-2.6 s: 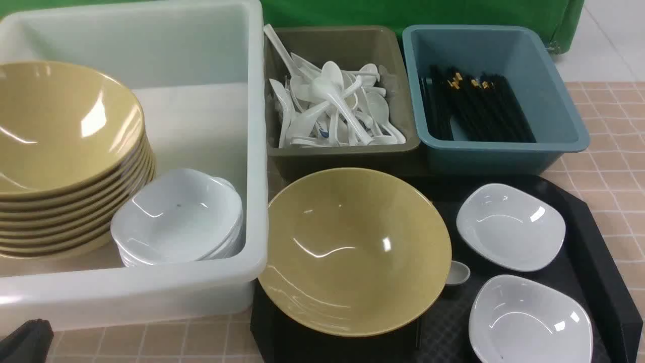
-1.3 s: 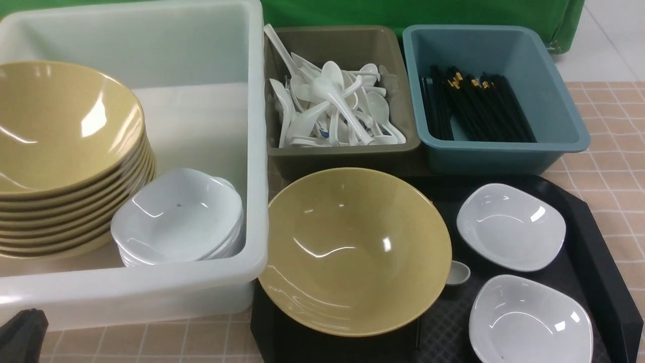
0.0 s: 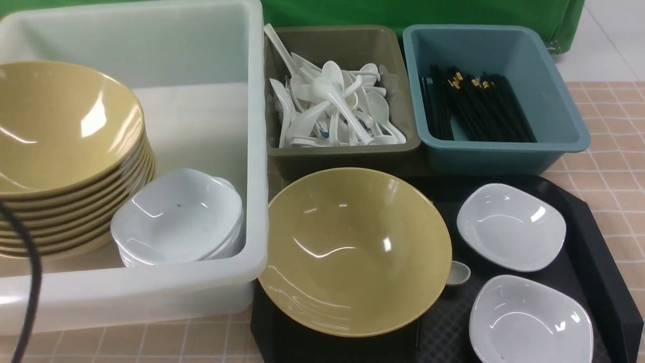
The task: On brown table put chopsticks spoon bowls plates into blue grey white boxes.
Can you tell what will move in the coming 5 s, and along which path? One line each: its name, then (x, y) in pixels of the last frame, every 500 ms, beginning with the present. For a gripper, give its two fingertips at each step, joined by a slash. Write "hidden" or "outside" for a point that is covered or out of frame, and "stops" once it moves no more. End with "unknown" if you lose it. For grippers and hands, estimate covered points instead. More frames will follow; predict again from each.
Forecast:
large yellow bowl: (355, 252) (355, 252) (366, 253) (410, 258) (412, 259) (398, 219) (364, 120) (54, 63) (55, 117) (43, 121) (43, 119)
white soup spoon: (420, 257) (420, 257) (420, 257) hidden hidden hidden (443, 253) stops
robot's left gripper: outside (308, 196)/(308, 196) (401, 247)/(401, 247) (496, 271)/(496, 271) (338, 178)/(366, 200) (344, 206)/(355, 216) (286, 15)/(287, 16) outside outside outside outside
robot's right gripper: outside (594, 322)/(597, 320) (591, 321)/(593, 319) (591, 316)/(593, 314) (588, 313)/(591, 312) (582, 311)/(586, 309) (582, 311)/(586, 309) (582, 310)/(587, 307) (581, 310)/(587, 307) (569, 310)/(592, 299) (558, 330)/(592, 317)

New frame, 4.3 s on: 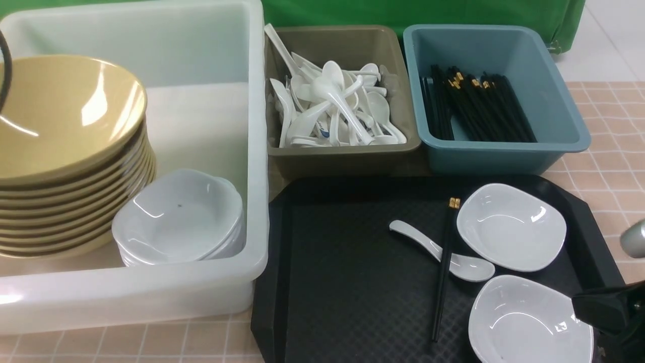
small white dish: (530, 325) (530, 325) (532, 326) (305, 214) (194, 195) (178, 214) stops
small white dish: (511, 227) (511, 227) (511, 227) (511, 227) (511, 227) (511, 227) (512, 227) (509, 237) (316, 121) (192, 204) (172, 212)
black chopstick with gold band: (442, 268) (442, 268) (442, 268) (442, 268) (442, 268) (442, 268) (442, 268) (433, 265) (439, 251) stops
robot's right gripper: (576, 309)/(586, 304) (564, 319)/(597, 301) (567, 317)/(581, 312) (402, 137)/(407, 135) (204, 175)/(216, 165) (437, 151)/(463, 131) (536, 215)/(569, 206) (545, 222)/(554, 220) (353, 107)/(358, 106) (226, 167)/(249, 155) (471, 207)/(498, 189)

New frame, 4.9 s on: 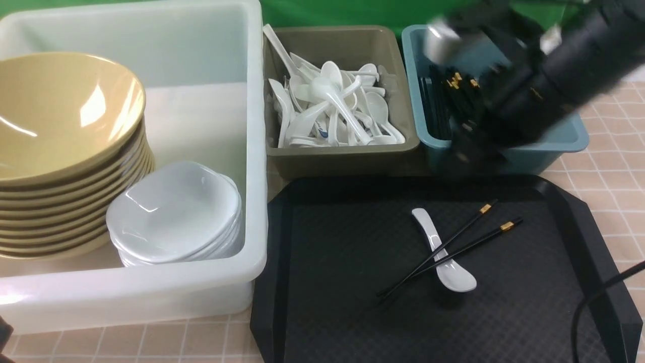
white soup spoon: (444, 253) (444, 253) (444, 253) (437, 258) (429, 262) (428, 262) (428, 263) (427, 263) (425, 267) (391, 151) (351, 91)
black chopstick with gold band: (450, 258) (450, 258) (450, 258) (449, 264) (448, 269) (490, 183) (497, 97) (490, 94) (484, 107) stops
black chopstick with gold band: (437, 252) (437, 252) (437, 252) (435, 231) (433, 210) (394, 218) stops
robot's left gripper: outside (76, 266)/(77, 266) (191, 320)/(191, 320) (189, 319)/(189, 319) (187, 305)/(188, 305) (187, 302)/(187, 302) (186, 300)/(187, 300) (184, 290)/(184, 291) (185, 289)/(185, 289) (186, 293)/(187, 294) (188, 295)/(188, 295)
robot's right gripper: (441, 177)/(468, 157) (497, 289)/(522, 273) (472, 262)/(484, 234) (452, 271)/(455, 240) (433, 272)/(435, 267) (435, 224)/(438, 219) (487, 18)/(496, 13) (436, 174)/(453, 158) (442, 299)/(463, 282) (428, 216)/(432, 212) (358, 129)/(377, 117)

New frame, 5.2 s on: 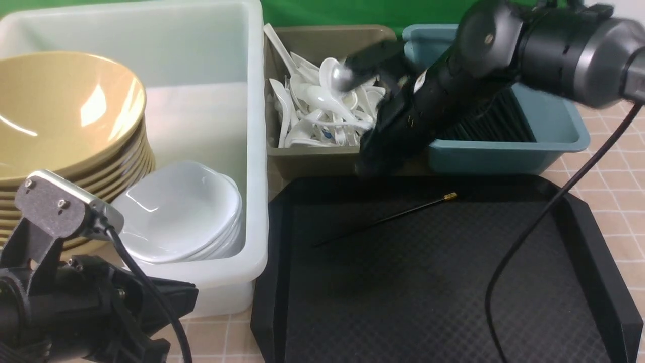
black chopstick with gold band: (389, 219) (391, 221) (405, 235) (433, 265) (433, 265) (446, 265) (471, 177) (488, 50) (493, 85) (496, 107) (496, 107)
robot's right gripper: (358, 180)/(368, 173) (364, 205)/(366, 204) (396, 253)/(397, 251) (495, 254)/(497, 252) (424, 255)/(449, 249) (434, 259)/(441, 254) (451, 192)/(456, 189) (488, 11)/(499, 10) outside (602, 242)/(605, 241) outside

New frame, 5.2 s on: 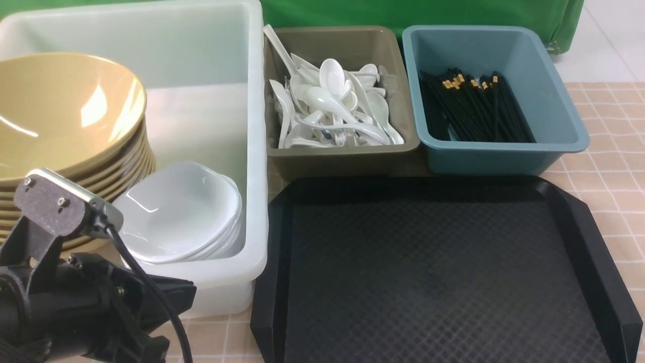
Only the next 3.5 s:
robot's left gripper: (186, 294)/(187, 295) (186, 294)/(187, 295) (182, 297)/(183, 297) (58, 273)/(59, 273) (46, 327)/(46, 326) (60, 329)/(60, 329) stops

